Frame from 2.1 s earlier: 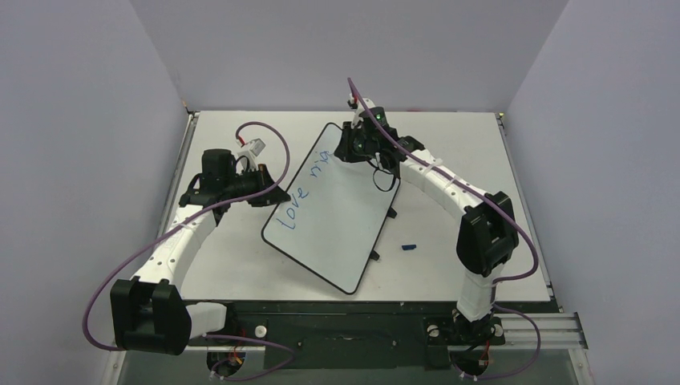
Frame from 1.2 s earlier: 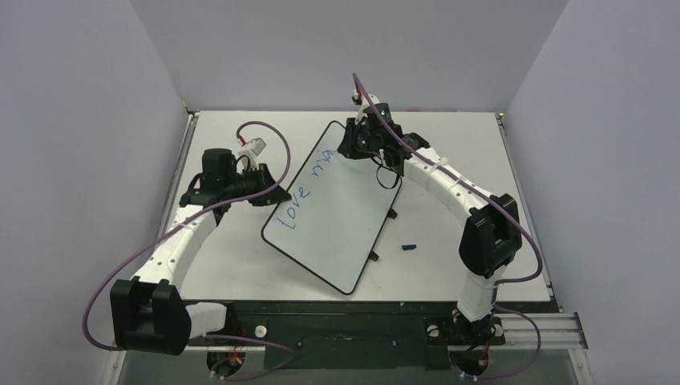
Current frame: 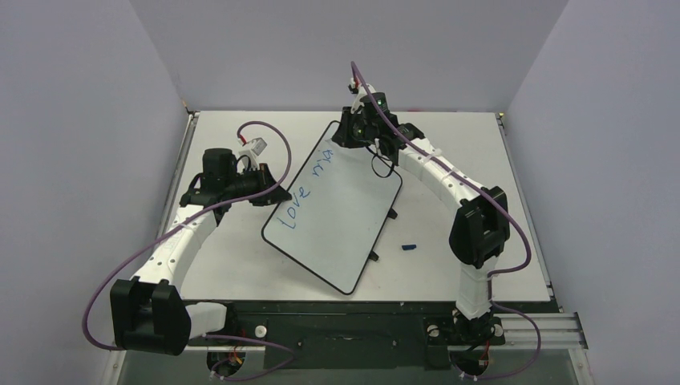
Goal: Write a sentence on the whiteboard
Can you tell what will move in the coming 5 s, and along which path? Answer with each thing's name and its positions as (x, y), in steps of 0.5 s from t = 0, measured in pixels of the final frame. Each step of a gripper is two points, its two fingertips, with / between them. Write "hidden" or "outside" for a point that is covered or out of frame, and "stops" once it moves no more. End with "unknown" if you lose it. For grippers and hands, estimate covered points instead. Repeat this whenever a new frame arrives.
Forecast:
blue marker: (335, 139) (341, 151) (340, 146) (340, 141) (339, 137) (338, 142) (337, 147) (340, 149) (346, 150) (351, 149) (351, 144)
robot's right gripper: (333, 140)/(336, 139) (340, 152)/(343, 151) (342, 153)/(345, 153) (341, 131)/(344, 131) (339, 137)/(342, 136) (339, 142)/(343, 142) (336, 149)/(339, 149) (338, 151)/(341, 150) (345, 152)/(348, 152) (351, 148)/(354, 148) (351, 142)/(354, 142)

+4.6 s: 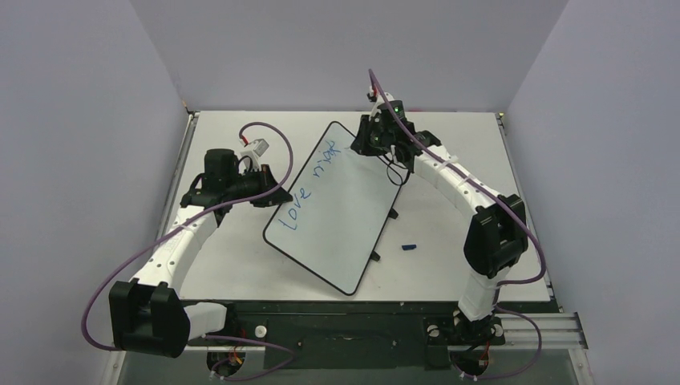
blue marker: (353, 147) (351, 143) (350, 145) (346, 144) (345, 139) (344, 137) (344, 137) (346, 140) (349, 141) (352, 135) (350, 126)
robot's right gripper: (352, 147)/(355, 147) (351, 142)/(354, 142) (349, 145)/(352, 145) (347, 143)/(350, 143) (345, 142)/(347, 142) (343, 136)/(346, 136) (342, 140)/(345, 140) (345, 147)/(348, 147) (349, 140)/(352, 140) (353, 136)/(356, 136) (350, 123)/(352, 123)

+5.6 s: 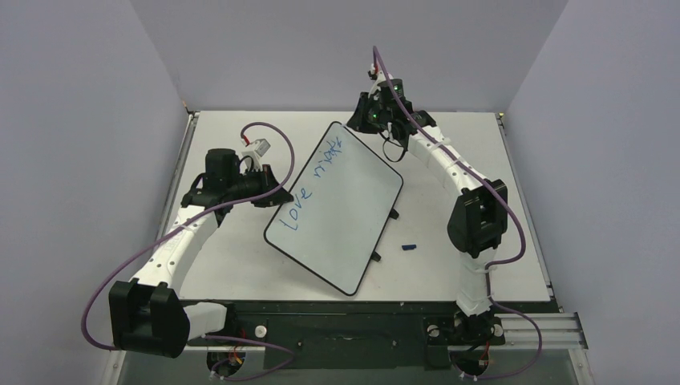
blue marker: (350, 126) (347, 127) (344, 129) (346, 134) (349, 140) (352, 145) (356, 143) (361, 145) (366, 153) stops
robot's right gripper: (349, 125)/(352, 125) (347, 125)/(350, 125) (342, 129)/(345, 129) (343, 137)/(346, 137) (346, 136)/(349, 136) (351, 146)/(354, 146) (346, 146)/(349, 146) (362, 145)/(365, 145) (369, 153)/(372, 153) stops

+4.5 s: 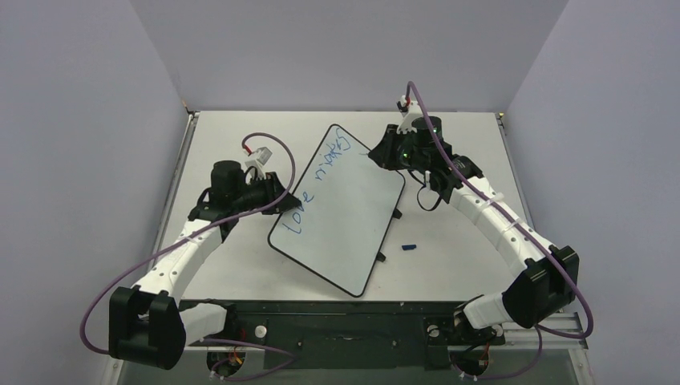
blue marker: (369, 155) (369, 155) (371, 156) (377, 160) (382, 172) (383, 184) (375, 197) (367, 209) (358, 212) (353, 213) (329, 226)
robot's left gripper: (296, 201)/(301, 201) (296, 195)/(304, 195) (308, 179)/(312, 179) (327, 168)/(329, 168) (337, 164)/(338, 164) stops
robot's right gripper: (370, 154)/(373, 154) (371, 154)/(374, 154) (373, 154)/(376, 154) (380, 158)/(383, 158) (386, 168)/(389, 168) (386, 184)/(389, 184) (378, 203)/(381, 201) (365, 209)/(368, 207) (361, 209)/(364, 208) (355, 211)/(359, 209) (328, 224)/(331, 222)

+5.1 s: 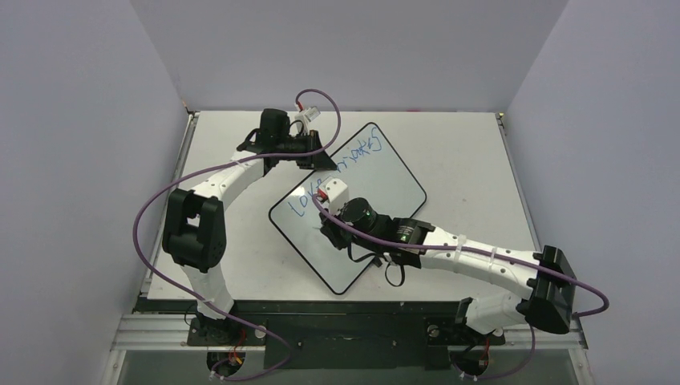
blue marker: (322, 230) (317, 235) (320, 242) (325, 247) (326, 239) (326, 236) (326, 236) (329, 238) (329, 235) (320, 229) (321, 228)
robot's right gripper: (322, 229)/(325, 226) (316, 233)/(319, 231) (320, 244)/(322, 241) (327, 248)/(329, 245) (328, 240)/(331, 238) (325, 234)/(328, 232) (326, 233)/(329, 231) (331, 237)/(334, 235) (326, 229)/(330, 227) (320, 227)/(323, 225) (321, 227)/(324, 225)

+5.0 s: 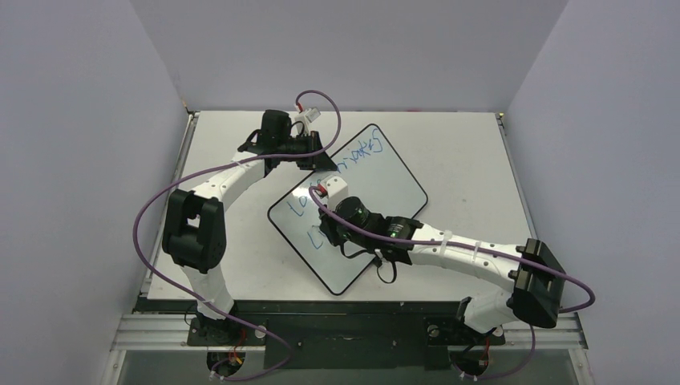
blue marker: (321, 228) (328, 221) (339, 207) (333, 208) (330, 212) (332, 222) (342, 238) (344, 244) (334, 240) (335, 227) (331, 227)
robot's right gripper: (322, 226)/(325, 224) (330, 220)/(333, 218) (340, 206)/(343, 204) (333, 208)/(337, 206) (330, 211)/(333, 209) (334, 221)/(337, 219) (343, 237)/(346, 235) (345, 245)/(348, 243) (334, 238)/(337, 236) (335, 226)/(338, 224) (331, 226)/(334, 225)

